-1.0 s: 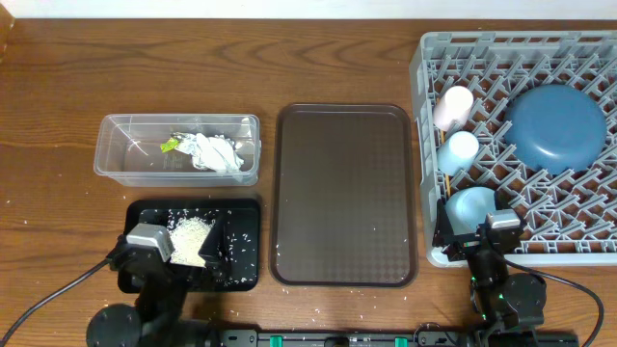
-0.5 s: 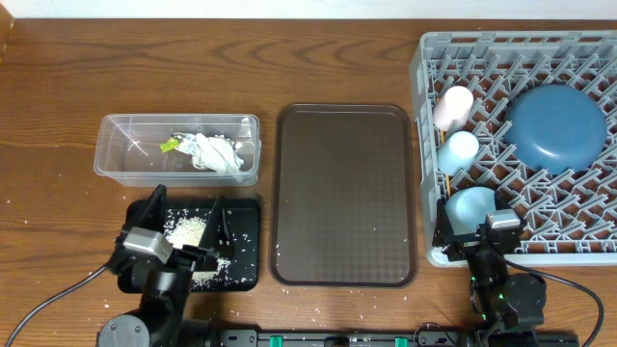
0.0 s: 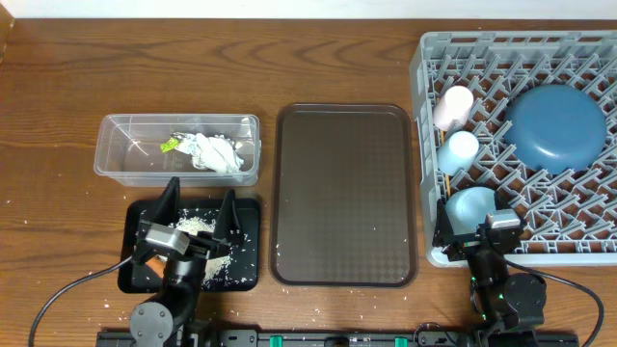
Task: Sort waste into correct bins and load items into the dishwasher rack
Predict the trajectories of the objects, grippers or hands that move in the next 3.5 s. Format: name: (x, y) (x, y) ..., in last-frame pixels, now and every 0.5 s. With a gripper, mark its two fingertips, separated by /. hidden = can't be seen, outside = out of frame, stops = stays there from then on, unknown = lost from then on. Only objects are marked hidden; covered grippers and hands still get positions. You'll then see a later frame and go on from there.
robot's left gripper: (178, 178)/(229, 188) (178, 183)/(227, 187) (178, 196)/(226, 196) (178, 194)/(228, 198) (185, 194)/(235, 200) stops

